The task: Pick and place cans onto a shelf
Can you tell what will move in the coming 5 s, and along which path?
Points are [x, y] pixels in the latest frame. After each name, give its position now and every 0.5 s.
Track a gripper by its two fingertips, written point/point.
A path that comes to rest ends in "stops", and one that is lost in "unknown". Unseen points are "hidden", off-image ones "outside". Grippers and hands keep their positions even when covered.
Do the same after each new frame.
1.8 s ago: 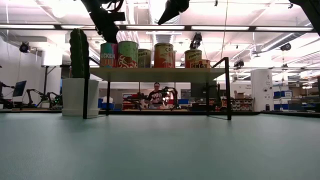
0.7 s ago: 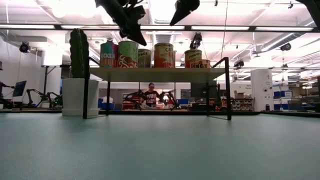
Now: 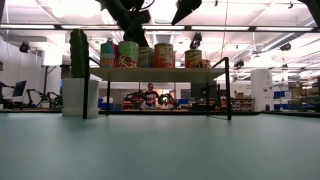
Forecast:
robot's left gripper: [149, 51]/[149, 51] [151, 49]/[151, 49] [152, 47]/[152, 47] [150, 39]/[150, 39] [125, 40]/[125, 40] [126, 53]/[126, 53] [132, 54]/[132, 54] [138, 52]/[138, 52] [123, 42]/[123, 42] [125, 54]/[125, 54] [132, 61]/[132, 61]
robot's right gripper: [171, 25]/[171, 25] [171, 25]/[171, 25] [171, 25]/[171, 25] [171, 25]/[171, 25] [172, 25]/[172, 25] [173, 26]/[173, 26] [173, 26]/[173, 26] [174, 26]/[174, 26] [176, 28]/[176, 28] stops

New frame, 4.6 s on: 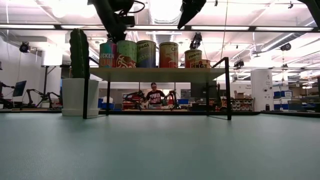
teal and magenta chicken soup can: [109, 55] [109, 55] [109, 55] [109, 55] [109, 55] [110, 56] [116, 58] stops
green can with noodle picture: [126, 55] [127, 54] [127, 54] [127, 54] [127, 54] [127, 54] [127, 54] [127, 54] [127, 54] [123, 54] [117, 54]
robot's left gripper: [127, 54]/[127, 54] [133, 63]/[133, 63] [137, 61]/[137, 61] [135, 54]/[135, 54] [118, 27]/[118, 27] [94, 43]/[94, 43] [108, 48]/[108, 48] [124, 33]/[124, 33] [134, 37]/[134, 37] [126, 46]/[126, 46] [116, 47]/[116, 47]
robot's right gripper: [177, 28]/[177, 28] [177, 28]/[177, 28] [177, 28]/[177, 28] [177, 28]/[177, 28] [167, 26]/[167, 26] [168, 27]/[168, 27] [168, 27]/[168, 27] [169, 29]/[169, 29] stops

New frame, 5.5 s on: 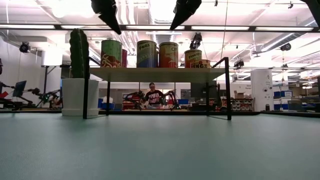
robot's left gripper: [119, 34]/[119, 34] [124, 37]/[124, 37] [145, 23]/[145, 23] [152, 45]/[152, 45] [150, 51]/[150, 51] [150, 51]/[150, 51] [148, 49]/[148, 49] [148, 48]/[148, 48] [148, 48]/[148, 48] [148, 45]/[148, 45] [149, 39]/[149, 39]
robot's right gripper: [170, 30]/[170, 30] [170, 31]/[170, 31] [160, 36]/[160, 36] [164, 46]/[164, 46] [165, 53]/[165, 53] [165, 51]/[165, 51] [165, 51]/[165, 51] [165, 49]/[165, 49] stops

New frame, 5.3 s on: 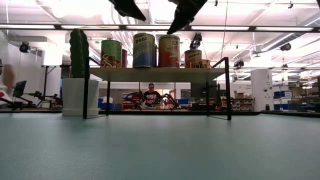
robot's left gripper: [145, 20]/[145, 20] [137, 29]/[137, 29] [142, 39]/[142, 39] [146, 44]/[146, 44] [142, 28]/[142, 28] [132, 10]/[132, 10] [122, 4]/[122, 4] stops
robot's right gripper: [167, 35]/[167, 35] [173, 21]/[173, 21] [176, 38]/[176, 38] [176, 37]/[176, 37] [178, 38]/[178, 38] [182, 24]/[182, 24] [187, 29]/[187, 29] [199, 36]/[199, 36] [203, 49]/[203, 49] [199, 58]/[199, 58] [192, 64]/[192, 64]

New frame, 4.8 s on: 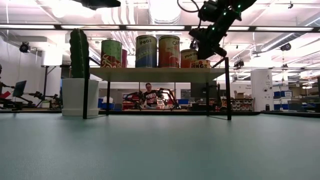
yellow and orange pineapple can: [189, 60] [187, 59] [185, 59] [185, 59] [185, 59] [185, 59] [185, 59] [181, 59] [179, 60] [177, 60] [175, 60]
robot's right gripper: [195, 62]/[195, 62] [190, 65]/[190, 65] [196, 63]/[196, 63] [195, 62]/[195, 62] [194, 46]/[194, 46] [190, 49]/[190, 49] [200, 56]/[200, 56] [189, 59]/[189, 59] [189, 59]/[189, 59] [188, 65]/[188, 65] [182, 65]/[182, 65]

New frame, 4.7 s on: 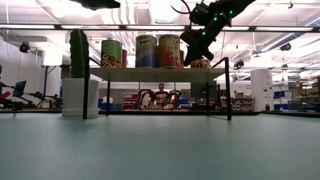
robot's left gripper: [120, 5]/[120, 5] [120, 5]/[120, 5] [122, 7]/[122, 7] [130, 15]/[130, 15] [130, 16]/[130, 16] [129, 20]/[129, 20] stops
robot's right gripper: [184, 66]/[184, 66] [183, 62]/[183, 62] [188, 48]/[188, 48] [182, 62]/[182, 62] [179, 58]/[179, 58] [176, 58]/[176, 58] [174, 56]/[174, 56] [174, 56]/[174, 56] [172, 60]/[172, 60] [180, 43]/[180, 43] [189, 42]/[189, 42]

